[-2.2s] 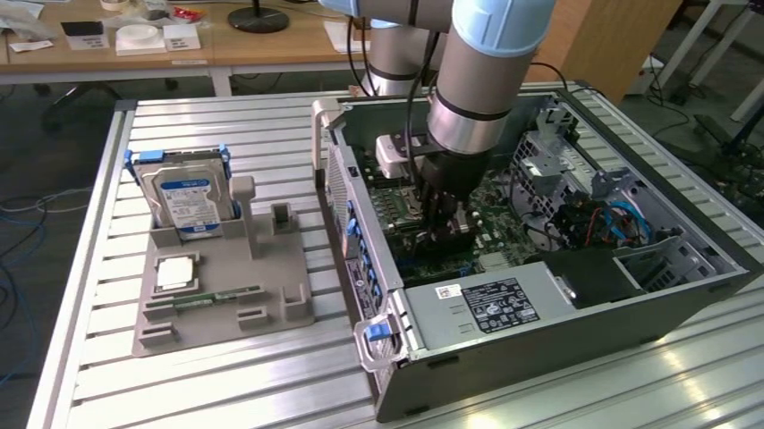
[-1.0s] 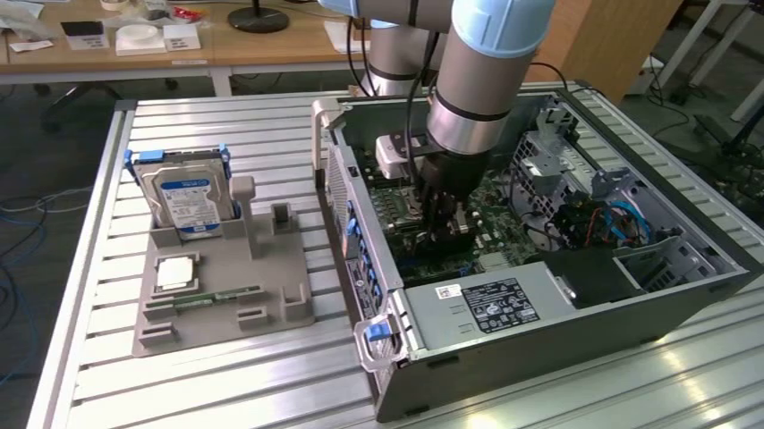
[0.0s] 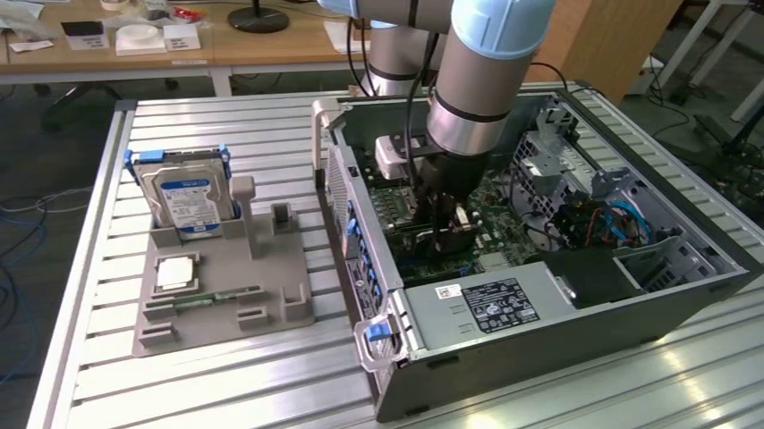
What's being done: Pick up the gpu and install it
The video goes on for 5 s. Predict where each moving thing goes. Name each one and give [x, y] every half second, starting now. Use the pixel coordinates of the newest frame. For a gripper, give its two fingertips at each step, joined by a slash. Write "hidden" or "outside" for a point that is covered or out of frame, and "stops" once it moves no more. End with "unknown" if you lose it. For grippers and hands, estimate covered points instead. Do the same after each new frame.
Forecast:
gripper: [421, 224]/[434, 253] [421, 223]/[434, 254] [421, 222]/[435, 253] [422, 219]/[436, 250] [423, 215]/[437, 246] [424, 213]/[438, 243] [424, 211]/[438, 241] stops

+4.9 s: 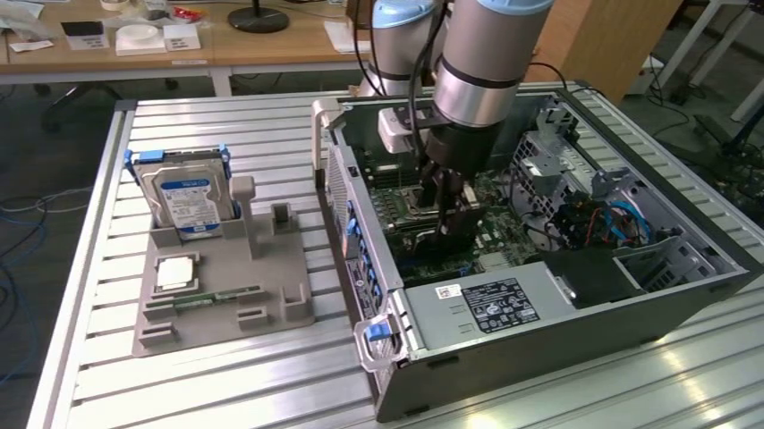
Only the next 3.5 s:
gripper: [425, 207]/[439, 238] [426, 205]/[440, 235] [427, 201]/[441, 232] [427, 199]/[442, 229] [428, 197]/[443, 227] [428, 194]/[443, 225] stops

